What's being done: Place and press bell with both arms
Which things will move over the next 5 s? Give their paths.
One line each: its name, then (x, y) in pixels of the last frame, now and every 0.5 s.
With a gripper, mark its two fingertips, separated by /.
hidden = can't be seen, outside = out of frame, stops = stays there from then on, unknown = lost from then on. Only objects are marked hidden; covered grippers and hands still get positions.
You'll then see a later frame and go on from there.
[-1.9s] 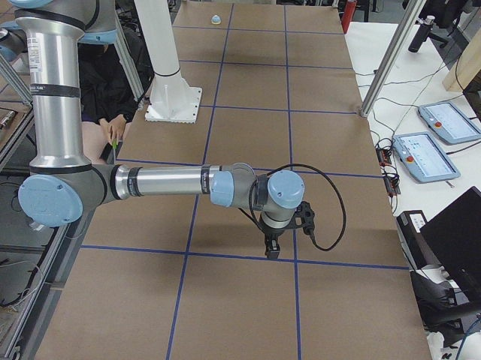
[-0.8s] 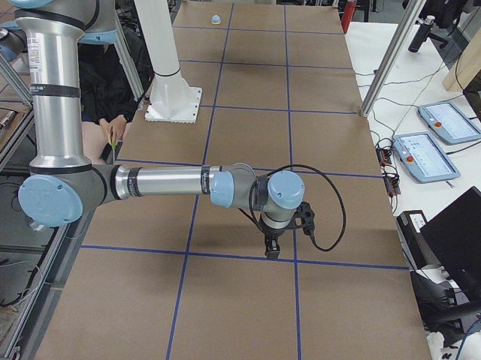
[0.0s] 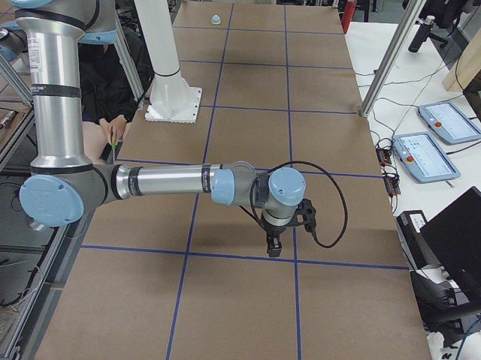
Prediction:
robot's left gripper: outside outside outside/(246, 9) (226, 11)/(235, 23) (213, 17)/(226, 24) (202, 16)/(216, 20) (198, 22)/(211, 24) (200, 23)/(212, 25) (202, 19)/(214, 21) stops
robot's right gripper: (267, 224)/(270, 251) (266, 224)/(270, 251) (267, 223)/(271, 250) (267, 223)/(271, 250) (268, 222)/(273, 249) (270, 222)/(275, 248) (272, 222)/(277, 249) (272, 222)/(277, 248) (273, 221)/(278, 247) stops

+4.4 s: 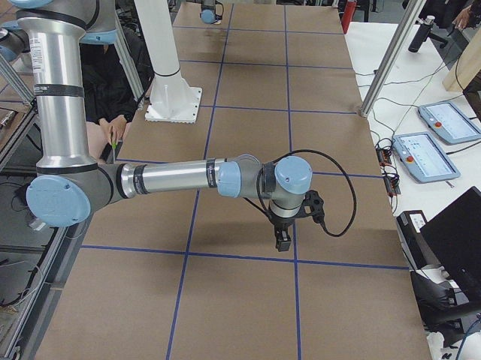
robot's left gripper: (204, 18)/(216, 20) (205, 18)/(217, 20) (206, 17)/(217, 20) (206, 17)/(218, 20) (208, 17)/(220, 20) (211, 19)/(223, 22) (211, 21)/(223, 24) (212, 21)/(223, 24) (214, 19)/(222, 20) (214, 11)/(222, 13) (222, 8)/(229, 12)

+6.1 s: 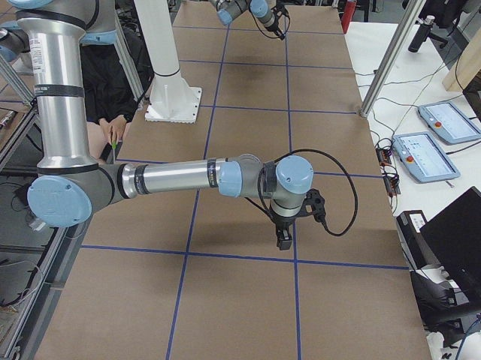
small blue and white bell: (282, 36) (289, 55) (294, 72) (293, 82) (292, 92) (291, 100) (290, 102) (289, 104) (286, 107) (284, 109) hidden
robot's left gripper: (274, 32)/(280, 39) (287, 54)/(291, 61) (292, 71)/(292, 77) (287, 84)/(286, 89) (288, 95)/(287, 100) (290, 100)/(289, 106) (289, 102)/(289, 108) (288, 103)/(288, 109) (286, 104)/(285, 111) (285, 104)/(283, 113) (289, 99)/(287, 109)
robot's right gripper: (275, 218)/(280, 244) (275, 217)/(281, 243) (276, 216)/(282, 243) (276, 215)/(282, 241) (277, 212)/(283, 238) (281, 198)/(290, 223) (282, 191)/(291, 216) (282, 189)/(292, 214) (283, 188)/(292, 213) (283, 187)/(292, 212) (285, 183)/(295, 207)

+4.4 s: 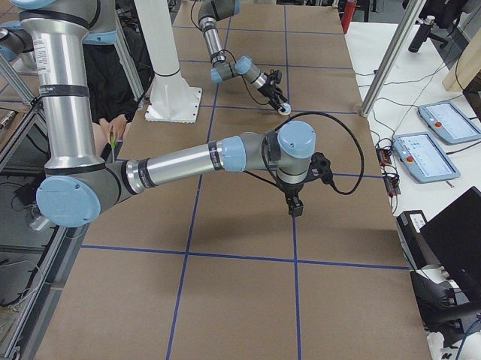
robot's left gripper: (285, 104)/(283, 113) (288, 101)/(286, 110) (301, 90)/(299, 99) (309, 79)/(307, 88) (305, 59)/(302, 68) (299, 39)/(295, 48) (294, 22)/(289, 31) (293, 17)/(287, 26) stops
robot's right gripper: (283, 187)/(292, 212) (284, 184)/(294, 208) (296, 163)/(303, 184) (300, 131)/(301, 141) (291, 107)/(291, 107) (293, 92)/(293, 92) (294, 92)/(294, 92) (293, 97)/(293, 97) (290, 100)/(290, 100) (289, 104)/(289, 104) (287, 106)/(287, 106)

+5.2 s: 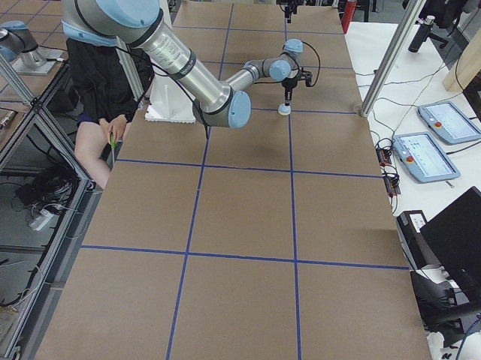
robot's left gripper: (293, 17)/(287, 26) (293, 18)/(287, 26) (292, 17)/(287, 25) (289, 5)/(283, 13) outside/(273, 3) outside stops
robot's right gripper: (287, 106)/(287, 106) (288, 103)/(288, 103) (294, 95)/(294, 96) (292, 106)/(293, 120) (288, 144)/(293, 161) (278, 186)/(285, 209) (269, 205)/(273, 230) (266, 217)/(269, 242) (268, 205)/(270, 229) stops

